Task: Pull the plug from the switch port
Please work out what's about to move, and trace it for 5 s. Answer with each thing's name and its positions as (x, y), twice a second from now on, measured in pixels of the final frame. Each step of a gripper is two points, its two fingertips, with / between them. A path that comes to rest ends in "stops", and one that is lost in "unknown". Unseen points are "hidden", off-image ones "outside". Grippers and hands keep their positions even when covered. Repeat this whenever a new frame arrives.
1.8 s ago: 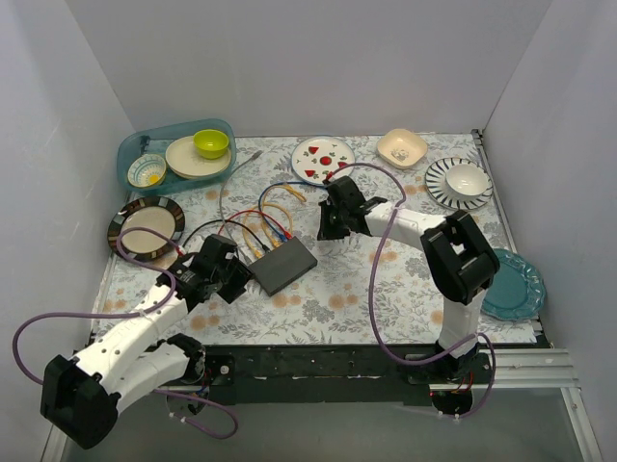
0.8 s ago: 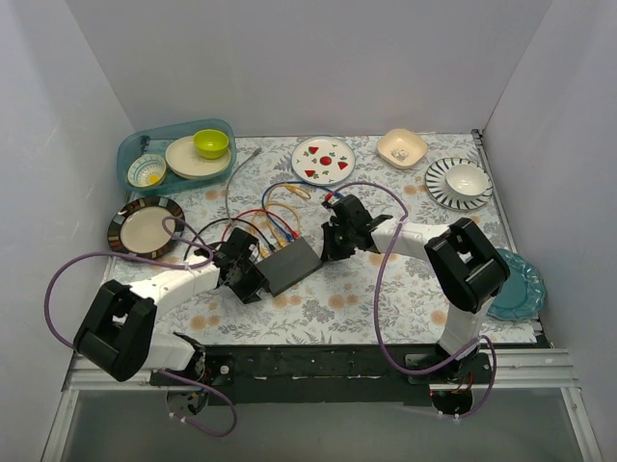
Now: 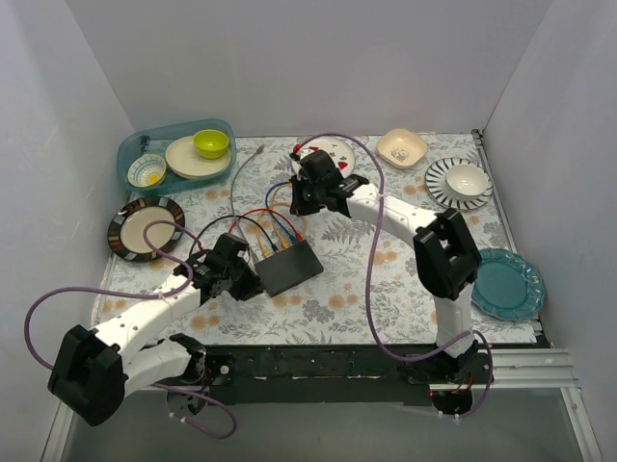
black network switch: (288, 268) (295, 274) (300, 277) (290, 273) (274, 274) (272, 277) (273, 277) (274, 275) (274, 263) (277, 236) (281, 218)
gray network cable: (237, 203) (253, 201) (278, 198) (313, 197) (324, 204) (326, 209) (326, 210) (349, 229) (365, 278) (352, 317) (345, 308)
red network cable: (263, 218) (280, 221) (299, 224) (321, 242) (332, 269) (334, 274) (334, 274) (332, 285) (323, 293) (310, 279) (307, 266)
blue network cable: (287, 196) (295, 201) (306, 205) (327, 221) (364, 274) (375, 296) (374, 296) (370, 303) (357, 311) (338, 307) (331, 297)
black network cable: (231, 226) (245, 223) (273, 216) (325, 220) (346, 246) (347, 255) (347, 257) (348, 270) (345, 288) (338, 289) (336, 278)
yellow network cable: (281, 212) (297, 215) (326, 228) (362, 264) (349, 308) (340, 322) (340, 322) (336, 331) (310, 336) (270, 314) (259, 291)
yellow network cable: (277, 219) (292, 224) (315, 234) (337, 268) (330, 296) (327, 299) (327, 299) (318, 309) (300, 314) (282, 294) (280, 273)
robot's left gripper: (261, 290)/(264, 286) (272, 308)/(275, 305) (288, 309)/(292, 306) (271, 296)/(278, 291) (240, 266)/(249, 257) (259, 283)/(265, 278) (273, 324)/(275, 323) (285, 331)/(287, 329) (263, 302)/(265, 301) (255, 269)/(257, 267) (248, 244)/(254, 238)
robot's right gripper: (292, 212)/(292, 212) (297, 239)/(297, 239) (326, 254)/(326, 254) (326, 275)/(326, 275) (294, 290)/(294, 290) (304, 223)/(304, 223) (307, 242)/(307, 242) (319, 260)/(319, 260) (310, 274)/(310, 274) (307, 273)/(307, 273) (319, 249)/(319, 249)

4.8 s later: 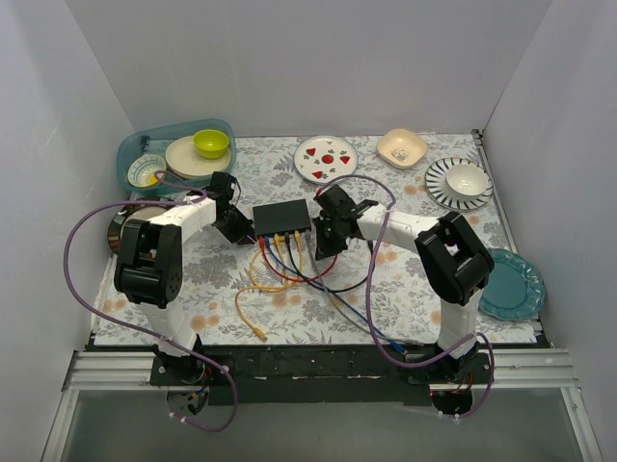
red network cable: (307, 266) (307, 266) (305, 266) (302, 267) (303, 265) (315, 256) (315, 260) stops
blue network cable: (331, 297) (331, 297) (330, 297) (330, 297) (331, 297) (344, 294) (339, 302) (336, 308) stops
black network cable: (336, 278) (336, 278) (335, 278) (332, 278) (333, 276) (342, 262) (342, 267) stops
yellow network cable: (259, 291) (259, 291) (258, 292) (256, 295) (258, 294) (275, 283) (282, 293) (282, 296) stops
yellow network cable: (280, 273) (280, 273) (280, 276) (281, 281) (283, 278) (298, 266) (301, 277) (300, 286) stops
robot's left gripper: (253, 243)/(255, 241) (240, 265)/(253, 252) (253, 273)/(259, 268) (254, 284)/(256, 283) (260, 281)/(262, 280) (273, 266)/(275, 265) (280, 295)/(282, 294) (286, 283)/(287, 282) (252, 295)/(272, 277) (256, 297)/(275, 283) (285, 307)/(291, 304)
robot's right gripper: (316, 258)/(316, 258) (318, 245)/(318, 245) (319, 252)/(319, 252) (331, 262)/(331, 262) (319, 263)/(324, 262) (307, 263)/(313, 262) (311, 267)/(317, 266) (316, 274)/(322, 273) (320, 276)/(327, 275) (326, 279)/(332, 277) (326, 279)/(332, 278)

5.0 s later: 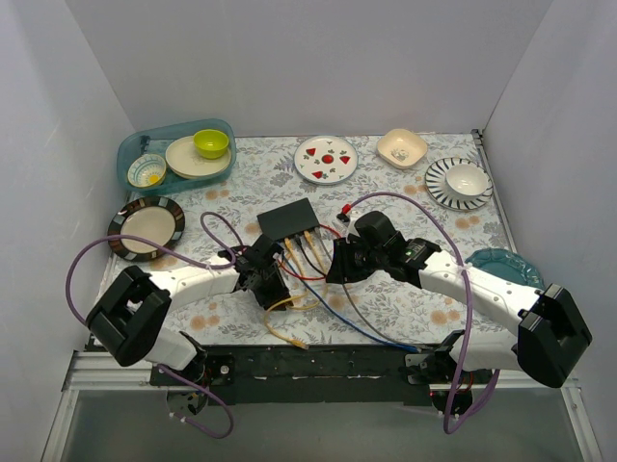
black network switch: (288, 219) (283, 231) (277, 241) (270, 247) stops
gray network cable: (352, 303) (351, 311) (349, 318) (346, 322) stops
red network cable: (314, 263) (311, 271) (307, 280) (302, 287) stops
blue network cable: (336, 308) (330, 319) (323, 329) (314, 335) stops
black network cable: (342, 269) (339, 281) (335, 291) (330, 296) stops
yellow network cable: (285, 298) (279, 310) (272, 319) (264, 322) stops
yellow network cable: (301, 286) (295, 297) (286, 307) (276, 314) stops
robot's left gripper: (285, 307)/(291, 304) (272, 316)/(275, 314) (250, 326)/(252, 325) (227, 323)/(257, 302) (234, 274)/(253, 254) (252, 255)/(267, 239) (260, 233)/(273, 218) (259, 249)/(278, 230) (264, 242)/(283, 219) (282, 244)/(285, 240) (274, 244)/(276, 241)
robot's right gripper: (326, 279)/(332, 278) (328, 281)/(334, 280) (323, 278)/(328, 277) (316, 271)/(321, 270) (319, 267)/(319, 267) (315, 261)/(315, 261) (315, 248)/(315, 248) (314, 236)/(317, 236) (314, 256)/(325, 254) (309, 267)/(317, 266) (303, 262)/(309, 263)

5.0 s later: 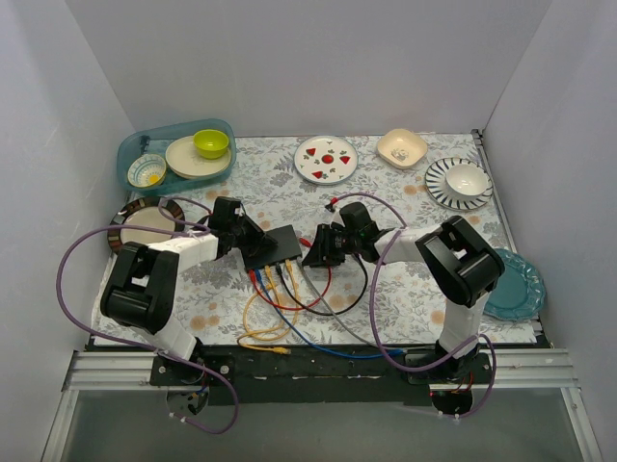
gray network cable: (346, 322) (346, 322) (346, 322) (346, 322) (346, 322) (344, 323) (343, 323) (350, 330) (358, 334) (379, 306) (381, 309)
robot's left gripper: (274, 244)/(276, 241) (276, 247)/(279, 243) (277, 248)/(280, 244) (277, 249)/(280, 245) (277, 250)/(281, 245) (275, 256)/(278, 251) (286, 267)/(289, 262) (291, 264)/(294, 259) (288, 259)/(291, 253) (277, 242)/(282, 235) (263, 229)/(270, 218)
robot's right gripper: (303, 262)/(309, 263) (297, 256)/(303, 258) (297, 255)/(300, 257) (294, 256)/(300, 258) (295, 258)/(298, 259) (294, 259)/(294, 259) (295, 260)/(295, 260) (299, 265)/(299, 265) (311, 271)/(311, 271) (375, 206)/(375, 206) (347, 210)/(362, 213)

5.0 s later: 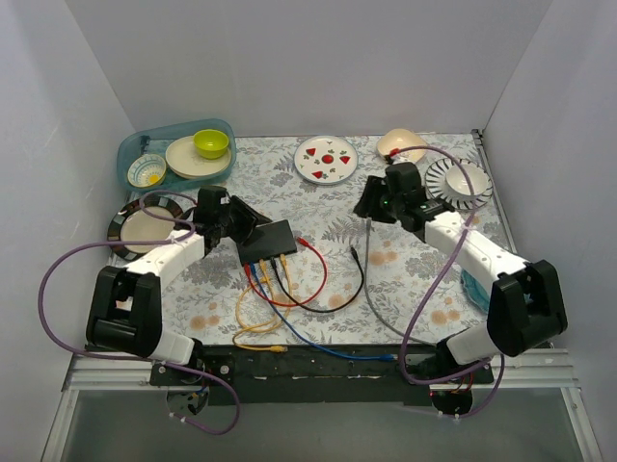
red network cable: (298, 284) (298, 284) (298, 284) (297, 283) (296, 282) (295, 279) (295, 279) (296, 275) (302, 273) (310, 274) (306, 277)
yellow network cable: (268, 306) (268, 306) (268, 306) (267, 306) (267, 305) (265, 303) (265, 303) (264, 303) (291, 301) (319, 292) (342, 274)
robot's left gripper: (263, 232)/(270, 220) (256, 234)/(262, 224) (258, 242)/(264, 233) (258, 242)/(264, 234) (259, 245)/(264, 237) (260, 248)/(265, 240) (267, 261)/(272, 253) (269, 257)/(274, 249) (264, 252)/(269, 243) (259, 246)/(264, 236) (257, 252)/(263, 242)
robot's right gripper: (354, 209)/(369, 212) (291, 257)/(302, 258) (282, 260)/(290, 262) (278, 256)/(284, 259) (280, 252)/(284, 256) (279, 253)/(281, 255) (280, 254)/(281, 255) (283, 262)/(283, 262) (322, 249)/(322, 250) (363, 226)/(364, 226) (395, 199)/(396, 199)

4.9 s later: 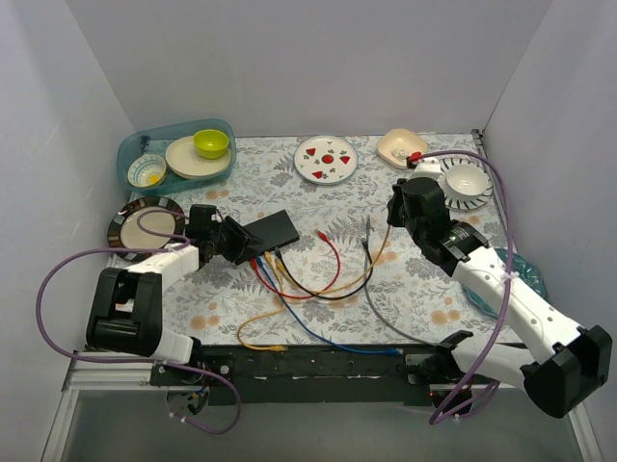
yellow network cable: (337, 276) (372, 258) (404, 198) (387, 229) (370, 252) (364, 261) stops
robot's left gripper: (257, 251)/(263, 241) (258, 251)/(264, 241) (259, 246)/(265, 236) (260, 247)/(265, 237) (255, 225)/(261, 214) (252, 232)/(259, 221) (253, 240)/(259, 230) (257, 238)/(262, 229) (258, 240)/(263, 231) (258, 245)/(263, 236) (258, 245)/(264, 237)
robot's right gripper: (391, 203)/(392, 203) (429, 175)/(430, 176) (425, 162)/(426, 163) (395, 211)/(412, 217) (305, 229)/(323, 229) (354, 223)/(364, 226) (315, 237)/(328, 237) (286, 259)/(296, 261) (273, 248)/(280, 251) (273, 246)/(276, 249) (273, 247)/(274, 248)

